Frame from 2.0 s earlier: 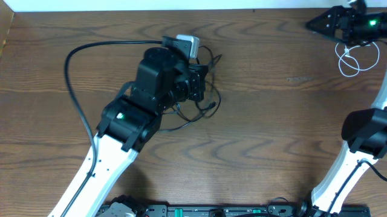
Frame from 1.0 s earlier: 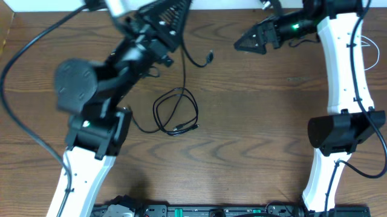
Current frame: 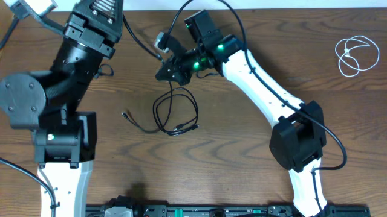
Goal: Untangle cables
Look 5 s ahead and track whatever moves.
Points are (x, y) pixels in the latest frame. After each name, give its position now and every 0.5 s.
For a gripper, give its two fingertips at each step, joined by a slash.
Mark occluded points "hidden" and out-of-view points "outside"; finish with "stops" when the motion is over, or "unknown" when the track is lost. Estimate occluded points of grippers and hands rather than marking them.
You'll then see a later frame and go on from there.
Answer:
black cable: (150, 80) (192, 33) (328, 42) (360, 64) (362, 78) (366, 76) stops
black USB cable: (177, 112) (177, 112) (177, 112) (177, 112) (177, 112) (177, 112) (177, 112) (177, 112) (181, 113) (179, 102) (178, 99)
robot's left gripper: outside (152, 52)/(158, 49) (167, 77)/(181, 73) (169, 85)/(185, 83) (153, 99)/(170, 98) (152, 111)/(166, 109) (155, 113)/(164, 110) (156, 115)/(165, 112) (160, 113)/(161, 113) (169, 73)/(171, 73) (159, 83)/(167, 82)
robot's right gripper: (159, 76)/(159, 76) outside (348, 1)/(348, 1) (370, 24)/outside (347, 32)/(374, 49) (342, 34)/(370, 49) (339, 33)/(367, 48) (326, 33)/(355, 46) (301, 35)/(330, 44) (279, 38)/(303, 44) (250, 54)/(272, 54)

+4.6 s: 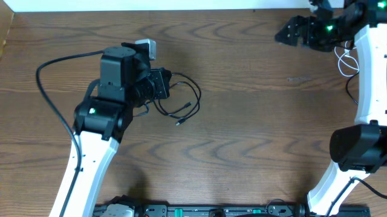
black USB cable: (178, 99) (178, 99) (178, 99) (178, 99) (179, 98) (185, 93) (190, 87) (189, 84) (199, 75) (240, 55) (352, 83)
robot's left gripper: (169, 73)/(170, 73) (156, 89)/(166, 86) (160, 115)/(168, 109) (160, 115)/(168, 110) (163, 116)/(166, 114) (173, 105)/(174, 104) (179, 70)/(180, 69) (166, 54)/(166, 54) (162, 49)/(162, 49) (159, 56)/(164, 49) (161, 60)/(168, 50)
robot's right gripper: (273, 39)/(296, 43) (251, 54)/(274, 54) (254, 59)/(278, 59) (255, 60)/(279, 60) (255, 60)/(279, 61) (253, 60)/(276, 60) (239, 57)/(248, 51) (212, 75)/(221, 59) (188, 82)/(192, 77) (247, 35)/(247, 35) outside

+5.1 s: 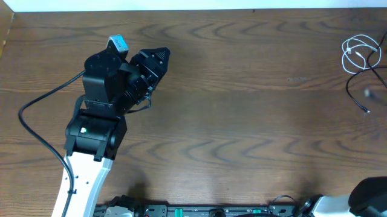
black USB cable: (378, 90) (366, 88) (356, 86) stops
robot's left gripper: (161, 60)/(168, 50) (160, 66)/(171, 58) (142, 91)/(170, 81) (143, 96)/(171, 86) stops
robot's right gripper: outside outside (312, 49)/(336, 60) (273, 76)/(309, 70) (299, 86)/(343, 79) (293, 85)/(334, 79) (290, 115)/(327, 112) (281, 119)/(315, 115) (282, 123)/(316, 119) stops

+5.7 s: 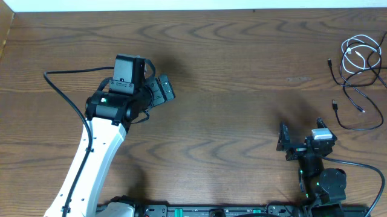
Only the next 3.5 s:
robot's left gripper: (142, 96)/(171, 86) (142, 98)/(171, 88) (130, 92)/(160, 82) (105, 104)/(137, 99) (108, 119)/(141, 118) (111, 123)/(143, 122) stops

